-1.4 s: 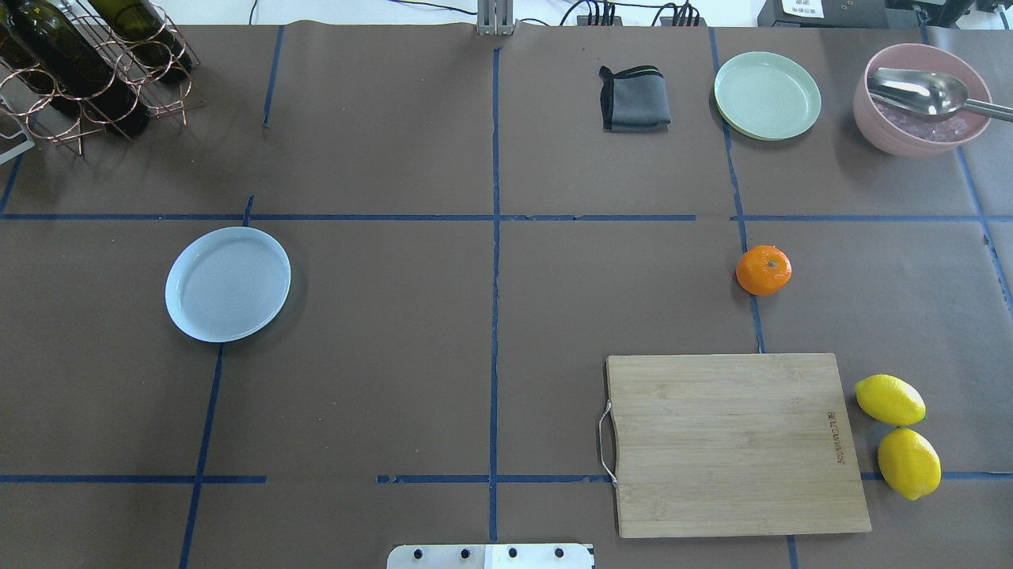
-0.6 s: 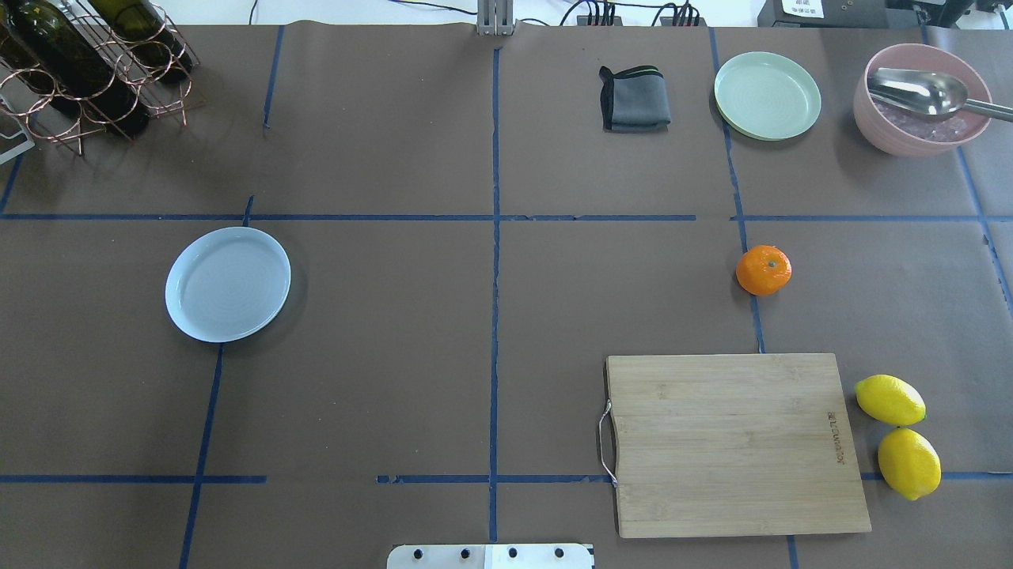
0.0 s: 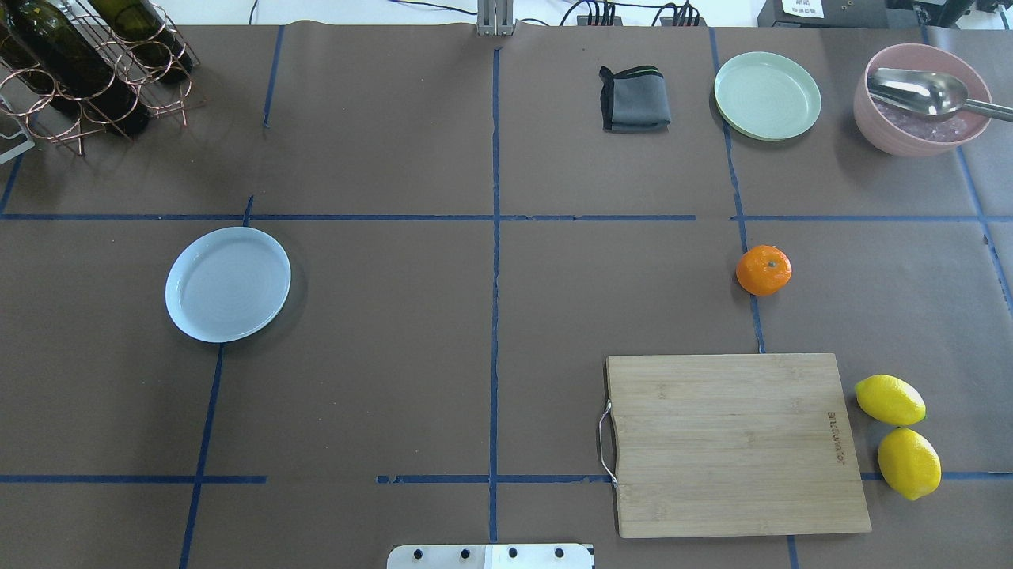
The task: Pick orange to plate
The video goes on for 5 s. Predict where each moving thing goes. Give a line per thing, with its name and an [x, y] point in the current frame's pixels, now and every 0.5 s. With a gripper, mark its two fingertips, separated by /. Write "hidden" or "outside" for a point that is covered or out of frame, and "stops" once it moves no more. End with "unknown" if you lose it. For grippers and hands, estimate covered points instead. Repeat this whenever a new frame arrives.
light blue plate: [228, 283] [228, 283] [228, 283] [228, 283] [228, 283] [228, 283] [242, 279] [289, 265] [337, 251] [427, 265] [493, 277]
robot's left gripper: outside outside [59, 213]/[108, 231] [121, 264]/[172, 268] [135, 275]/[176, 276] [150, 280]/[177, 281] [166, 285]/[179, 286] [194, 277]/[195, 277] [311, 237]/[312, 237] [410, 266]/[412, 266] [437, 278]/[439, 278]

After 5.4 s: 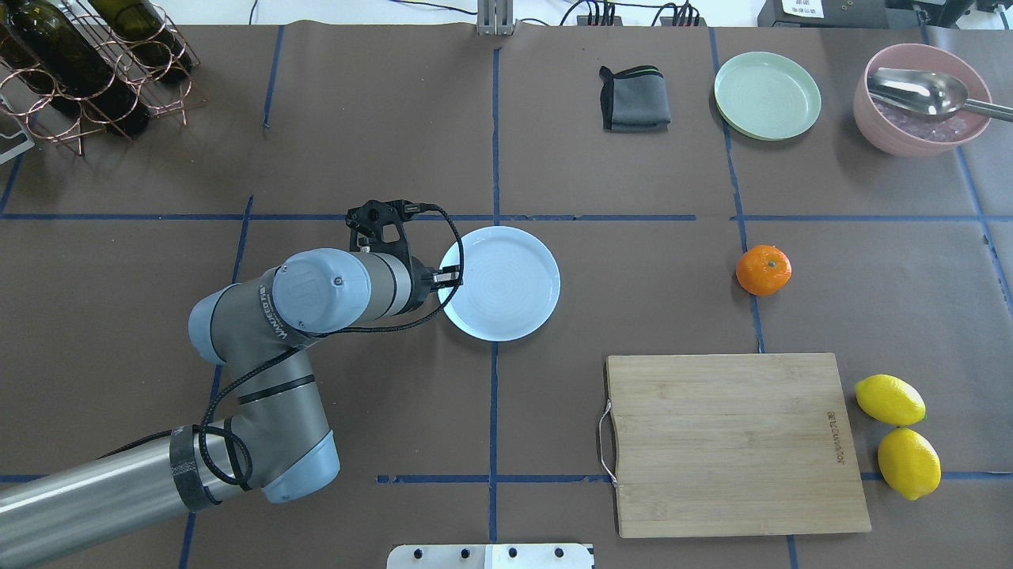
orange: [763, 270] [763, 270] [763, 270] [763, 270] [763, 270] [763, 270] [763, 270] [763, 270] [763, 270] [756, 268] [717, 258]
robot's left gripper: [425, 280]/[453, 278] [355, 244]/[414, 255] [159, 132]/[216, 166] outside/[6, 141] outside outside stops
robot's right gripper: outside outside [1006, 204]/outside [919, 180]/[969, 170] [847, 178]/[903, 170] [809, 210]/[868, 198] [755, 245]/[811, 234] [732, 259]/[785, 249] [737, 270]/[789, 259] [731, 275]/[774, 265] [670, 255]/[714, 249]

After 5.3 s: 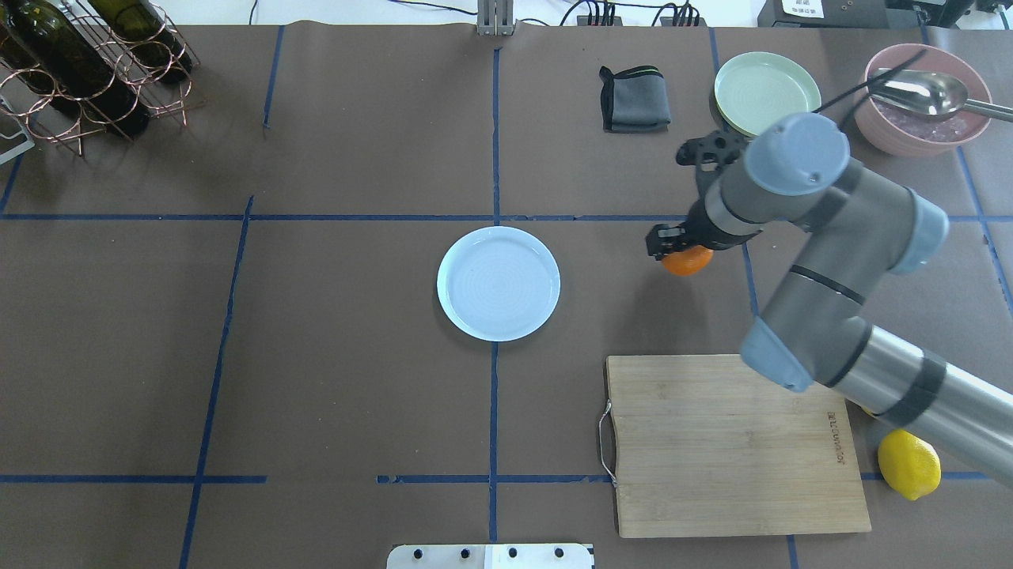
orange: [685, 251] [601, 261] [516, 271] [495, 273] stops
robot's right gripper: [583, 241]/[630, 240] [475, 249]/[521, 253] [470, 271]/[518, 273] [481, 235]/[539, 237] [629, 159]/[689, 157] [847, 146]/[902, 131] outside outside outside stops

